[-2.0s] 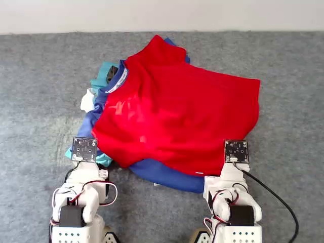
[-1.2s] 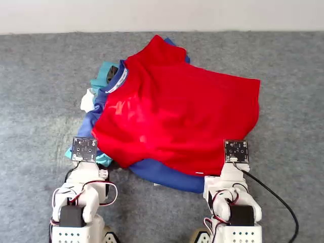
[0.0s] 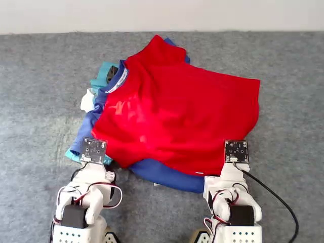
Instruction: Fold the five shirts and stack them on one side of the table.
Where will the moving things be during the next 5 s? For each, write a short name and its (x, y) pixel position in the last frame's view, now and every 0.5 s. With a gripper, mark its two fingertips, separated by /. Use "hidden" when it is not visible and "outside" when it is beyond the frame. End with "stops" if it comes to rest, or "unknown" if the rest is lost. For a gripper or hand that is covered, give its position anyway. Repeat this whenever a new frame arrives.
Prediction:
red shirt: (180, 110) (180, 110) (180, 110) (180, 110) (181, 108) (184, 105) (174, 103) (118, 108) (44, 137) (26, 152) (27, 158)
dark blue shirt: (163, 120) (163, 120) (163, 120) (163, 120) (162, 118) (161, 116) (149, 112) (99, 106) hidden hidden hidden
left gripper: (101, 172)/(97, 171) (93, 173)/(89, 172) (107, 169)/(96, 156) (120, 164)/(103, 141) (120, 144)/(106, 125) (116, 119)/(108, 109) (100, 97)/(97, 94) (40, 84)/(36, 82) outside outside (10, 133)/(0, 128)

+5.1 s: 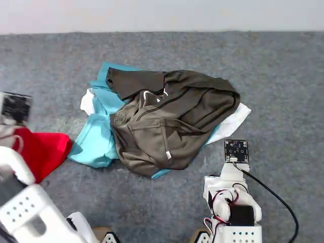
dark olive shirt: (169, 116) (169, 116) (169, 116) (169, 116) (169, 116) (169, 116) (171, 114) (168, 102) (105, 78) (53, 80) (37, 97)
left gripper: (10, 133)/(0, 128) (33, 158)/(16, 147) (46, 169)/(28, 157) (76, 172)/(63, 152) (112, 167)/(99, 142) (136, 156)/(124, 137) (141, 144)/(139, 140) (123, 106)/(120, 102) (49, 51)/(45, 49) (6, 51)/(4, 49) (9, 77)/(8, 73)

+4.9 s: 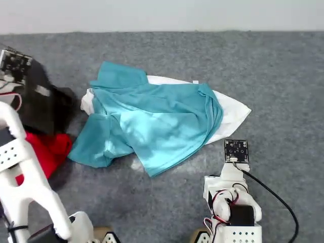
dark olive shirt: (35, 96) (42, 102) (45, 104) stops
teal shirt: (146, 118) (146, 118) (146, 118) (146, 118) (146, 118) (145, 116) (139, 107) (112, 89) (78, 79) (67, 91) (62, 99)
left gripper: (0, 71)/(0, 69) (46, 99)/(39, 92) (103, 129)/(93, 114) (136, 150)/(124, 128) (141, 151)/(128, 127) (137, 132)/(132, 124) (111, 87)/(108, 84) (74, 45)/(70, 41) (39, 26)/(35, 23) (25, 47)/(20, 44) (19, 61)/(13, 58)

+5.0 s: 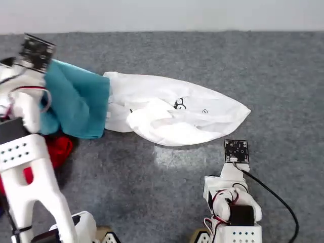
teal shirt: (62, 99) (53, 108) (49, 112) (49, 112) (49, 112) (49, 111) (35, 104) (21, 103) (9, 109) hidden (7, 110)
left gripper: (19, 61)/(13, 58) outside (1, 77)/(0, 71) (58, 105)/(45, 90) (78, 122)/(58, 102) (70, 112)/(63, 105) (27, 101)/(22, 98) outside outside (42, 115)/(31, 108) (58, 123)/(53, 120)

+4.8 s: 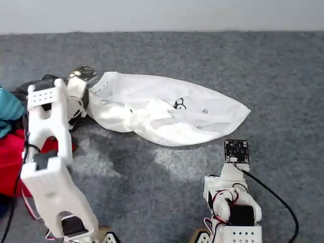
left gripper: (74, 121)/(70, 118) (33, 125)/(29, 124) (21, 116)/(16, 116) (19, 115)/(14, 115) (26, 129)/(21, 129) (32, 146)/(27, 146) (33, 151)/(28, 151) (33, 156)/(28, 157) (34, 160)/(29, 160) stops
right gripper: (226, 173)/(230, 173) (226, 173)/(230, 173) (226, 173)/(230, 173) (226, 173)/(230, 173) (224, 173)/(228, 173) (222, 170)/(226, 170) (221, 144)/(227, 143) (193, 130)/(203, 121) (172, 122)/(184, 108) (165, 119)/(173, 108) (178, 121)/(181, 117)

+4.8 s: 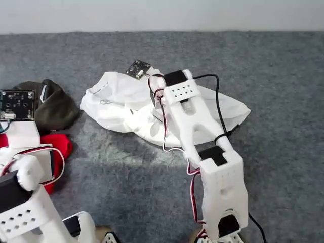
white printed shirt: (164, 108) (169, 114) (174, 120) (188, 129) (194, 134) (196, 137) stops
left gripper: (36, 160)/(31, 160) (36, 160)/(31, 160) (36, 160)/(31, 160) (36, 160)/(31, 160) (56, 163)/(44, 158) (94, 158)/(74, 147) (136, 142)/(118, 127) (162, 133)/(149, 118) (169, 127)/(163, 118) (167, 105)/(163, 102) (168, 136)/(161, 117)
right gripper: (165, 114)/(169, 111) (198, 131)/(201, 127) (230, 148)/(233, 144) (262, 154)/(265, 150) (273, 160)/(281, 152) (276, 166)/(289, 155) (278, 170)/(288, 163) (276, 175)/(284, 170) stops

